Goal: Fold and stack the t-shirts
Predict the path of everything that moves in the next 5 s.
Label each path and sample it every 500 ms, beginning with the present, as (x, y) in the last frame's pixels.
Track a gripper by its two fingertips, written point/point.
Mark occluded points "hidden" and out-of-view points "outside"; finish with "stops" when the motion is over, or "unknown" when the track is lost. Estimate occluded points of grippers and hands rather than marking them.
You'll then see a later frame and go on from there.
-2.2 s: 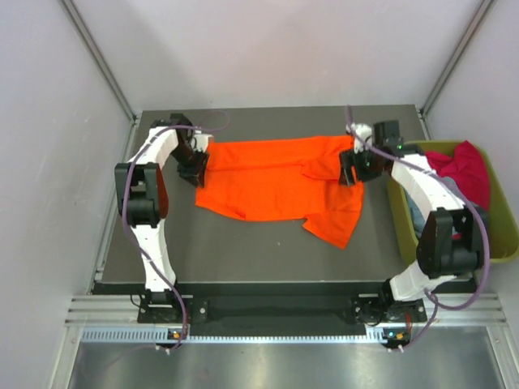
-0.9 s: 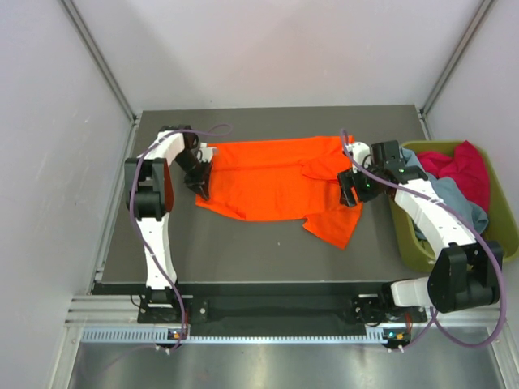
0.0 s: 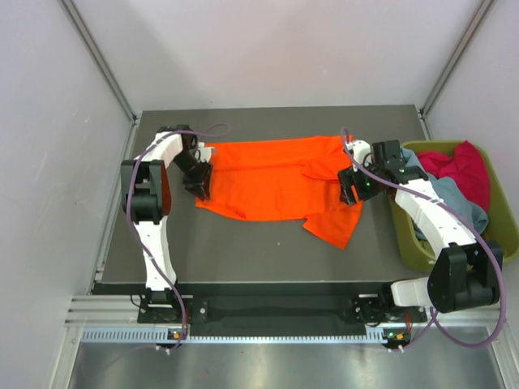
orange t-shirt: (285, 184) (285, 184) (285, 184) (285, 184) (285, 184) (285, 184) (285, 184) (285, 183) (284, 179) (282, 170) (281, 166)
robot's left gripper: (205, 199)/(209, 199) (205, 196)/(209, 196) (207, 199)/(207, 199) (203, 197)/(203, 197) (203, 203)/(203, 203) (203, 201)/(203, 201) (203, 200)/(203, 200) (203, 199)/(203, 199) (203, 191)/(203, 191) (204, 159)/(204, 159) (202, 152)/(202, 152)
robot's right gripper: (342, 199)/(360, 190) (344, 200)/(361, 192) (345, 203)/(362, 194) (347, 211)/(364, 201) (349, 246)/(355, 230) (345, 252)/(347, 234) (344, 253)/(345, 237) (340, 241)/(341, 232) (345, 207)/(345, 207) (350, 171)/(350, 171) (347, 143)/(347, 143)

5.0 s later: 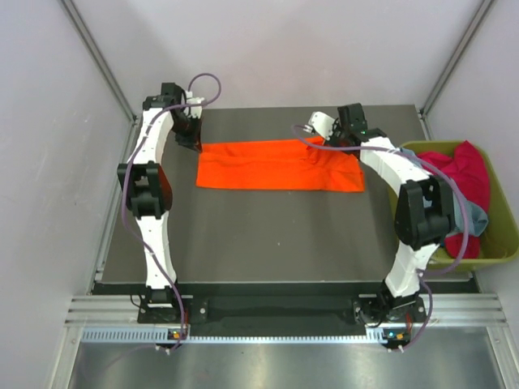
robot's left gripper: (201, 151)/(201, 151) (195, 154)/(195, 154) (193, 153)/(199, 154) (194, 166)/(207, 165) (194, 173)/(205, 172) (202, 179)/(202, 179) (206, 192)/(206, 192) (216, 194)/(217, 194) (196, 159)/(204, 159) (200, 159)/(201, 159) (201, 163)/(201, 163)
robot's right gripper: (346, 142)/(346, 142) (339, 138)/(339, 138) (338, 141)/(345, 129) (336, 147)/(353, 136) (330, 175)/(346, 169) (335, 166)/(351, 164) (332, 162)/(348, 159) (329, 156)/(345, 153) (334, 148)/(352, 144) (335, 167)/(353, 164) (335, 170)/(353, 168)

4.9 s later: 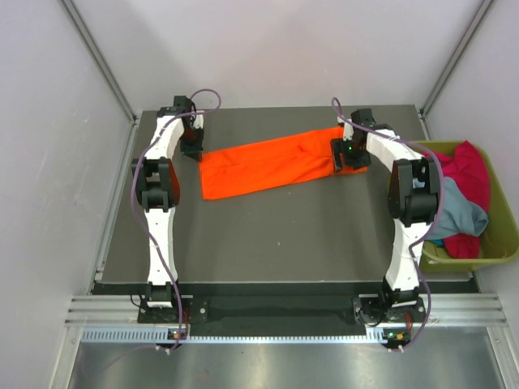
orange t-shirt: (283, 162) (278, 163) (273, 164) (271, 166) stops
robot's left gripper: (201, 161)/(201, 161) (196, 169)/(196, 169) (200, 188)/(200, 188) (212, 197)/(212, 197) (188, 174)/(193, 174) (222, 175)/(222, 175) (240, 200)/(240, 200) (238, 207)/(240, 207) (242, 212)/(247, 215) (247, 216)/(252, 220) (247, 216)/(252, 220)
robot's right gripper: (336, 172)/(353, 169) (332, 160)/(350, 157) (325, 146)/(342, 143) (321, 149)/(339, 146) (315, 108)/(334, 108) (306, 137)/(322, 140) (303, 134)/(318, 138) (302, 136)/(317, 141) (297, 130)/(310, 137) (284, 130)/(296, 137) (308, 134)/(321, 141)

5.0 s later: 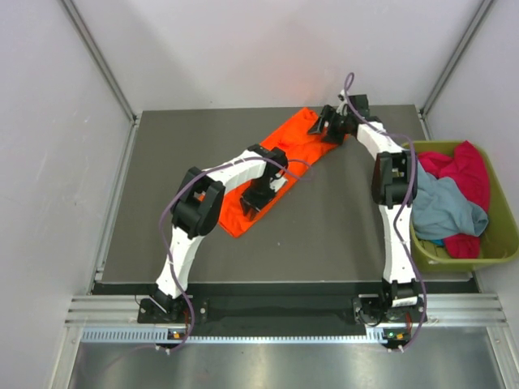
orange t-shirt: (272, 170) (273, 169) (272, 169) (272, 169) (271, 170) (271, 172) (274, 180) (276, 184) stops
robot's left gripper: (247, 216)/(252, 220) (236, 183)/(248, 190) (206, 166)/(220, 170) (197, 183)/(211, 186) (205, 195)/(205, 195) (207, 201)/(207, 201) (225, 220)/(225, 220) (240, 238)/(240, 238) (246, 244)/(247, 245) (236, 219)/(249, 229) (234, 229)/(247, 233)
robot's right gripper: (308, 134)/(321, 141) (321, 133)/(336, 139) (329, 132)/(346, 137) (331, 140)/(347, 145) (337, 144)/(341, 145) (334, 137)/(334, 137) (322, 130)/(322, 130) (310, 126)/(310, 126) (300, 122)/(307, 124) (306, 152)/(320, 159) (318, 215)/(329, 221)

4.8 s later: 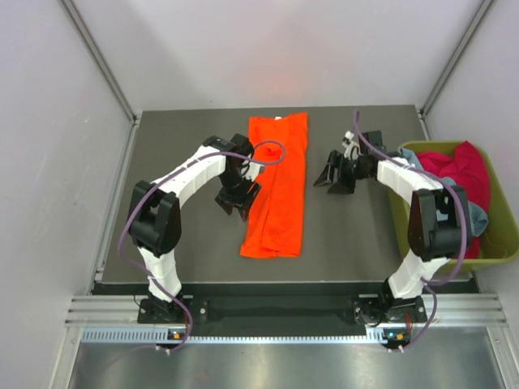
orange t-shirt: (276, 186) (276, 186) (276, 186) (276, 186) (277, 186) (280, 182) (281, 169) (280, 162) (280, 160) stops
robot's left gripper: (232, 215)/(246, 221) (232, 250)/(246, 251) (238, 251)/(251, 250) (238, 254)/(250, 252) (245, 252)/(245, 252) (259, 240)/(259, 240) (263, 206)/(263, 206) (255, 168)/(255, 168) (256, 162)/(256, 162) (242, 146)/(257, 146) (232, 179)/(247, 174)
robot's right gripper: (315, 186)/(327, 191) (307, 242)/(318, 247) (298, 245)/(309, 251) (288, 245)/(296, 248) (298, 253)/(298, 253) (307, 246)/(307, 246) (307, 196)/(308, 196) (301, 170)/(301, 170) (302, 157)/(302, 157) (298, 150)/(310, 151) (308, 180)/(319, 182)

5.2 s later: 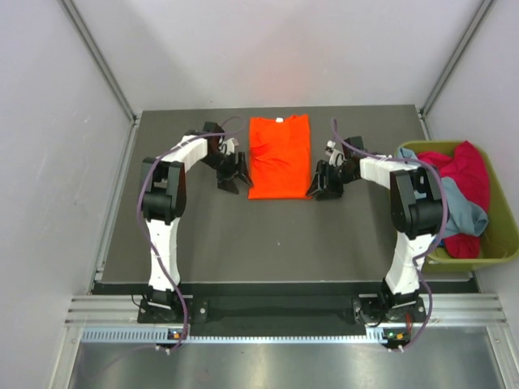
orange t-shirt: (280, 158) (280, 158) (279, 160) (280, 165) (283, 174) (282, 173) (281, 170) (281, 166) (281, 163) stops
robot's left gripper: (239, 192)/(253, 186) (248, 193)/(258, 187) (251, 195)/(252, 195) (255, 201)/(255, 201) (262, 199)/(262, 199) (253, 182)/(253, 182) (248, 154)/(248, 154) (253, 145)/(253, 145) (254, 143)/(254, 143) (251, 139)/(251, 139) (238, 139)/(254, 137)
robot's right gripper: (308, 195)/(317, 198) (306, 195)/(313, 198) (307, 196)/(309, 197) (311, 198)/(311, 198) (316, 196)/(316, 196) (311, 176)/(311, 176) (305, 154)/(305, 154) (302, 143)/(302, 143) (303, 143)/(303, 143) (300, 139)/(300, 139) (298, 139)/(309, 141)

